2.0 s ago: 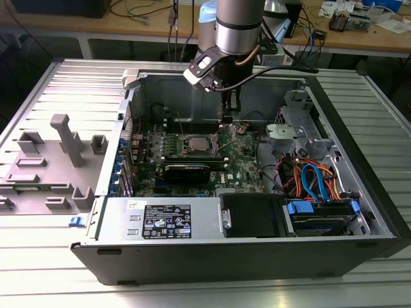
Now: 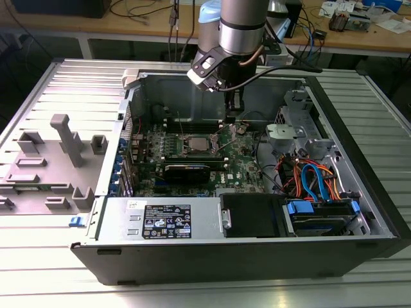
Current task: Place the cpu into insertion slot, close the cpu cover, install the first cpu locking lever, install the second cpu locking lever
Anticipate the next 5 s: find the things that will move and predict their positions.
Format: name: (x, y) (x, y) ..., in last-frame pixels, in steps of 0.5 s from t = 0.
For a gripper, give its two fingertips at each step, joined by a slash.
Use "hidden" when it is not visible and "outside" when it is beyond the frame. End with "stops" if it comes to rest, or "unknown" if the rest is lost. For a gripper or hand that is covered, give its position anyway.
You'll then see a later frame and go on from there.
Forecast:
gripper: (229, 122)/(229, 122) (230, 122)/(230, 122) (232, 122)/(232, 122) (233, 122)/(233, 122) (233, 122)/(233, 122) (233, 122)/(233, 122) (233, 123)/(233, 123) (235, 124)/(235, 123) (238, 125)/(238, 125) stops

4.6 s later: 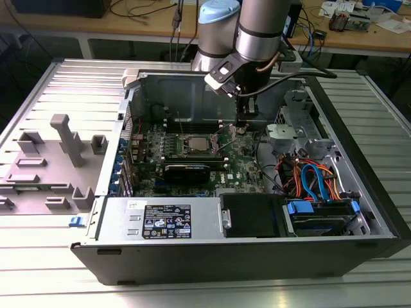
gripper: (240, 126)/(240, 126) (240, 126)/(240, 126) (240, 126)/(240, 126) (243, 127)/(243, 127) (243, 130)/(243, 129) (242, 132)/(242, 132) (241, 132)/(241, 132) (239, 132)/(239, 132) (236, 130)/(236, 130) (232, 130)/(232, 130) (231, 130)/(231, 130)

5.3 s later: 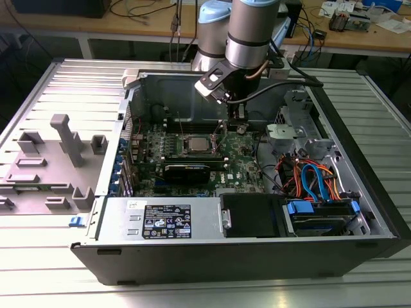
metal CPU socket cover: (220, 134) (219, 134) (218, 133) (217, 133) (216, 133) (216, 133) (215, 133) (214, 133) (213, 133) (212, 133) (207, 137)
gripper: (231, 130)/(231, 130) (230, 130)/(230, 130) (229, 130)/(229, 130) (228, 130)/(228, 130) (226, 130)/(226, 130) (225, 130)/(225, 130) (224, 130)/(224, 130) (223, 130)/(223, 130) stops

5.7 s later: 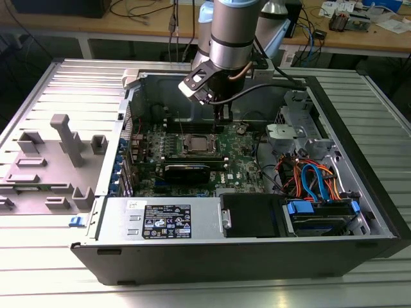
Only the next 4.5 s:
gripper: (219, 131)/(219, 131) (215, 131)/(214, 131) (212, 134)/(212, 134) (208, 136)/(208, 135) (208, 135)/(208, 135) (208, 135)/(208, 135) (208, 135)/(208, 135) (208, 135)/(208, 135) (200, 136)/(200, 136) (197, 138)/(197, 138)

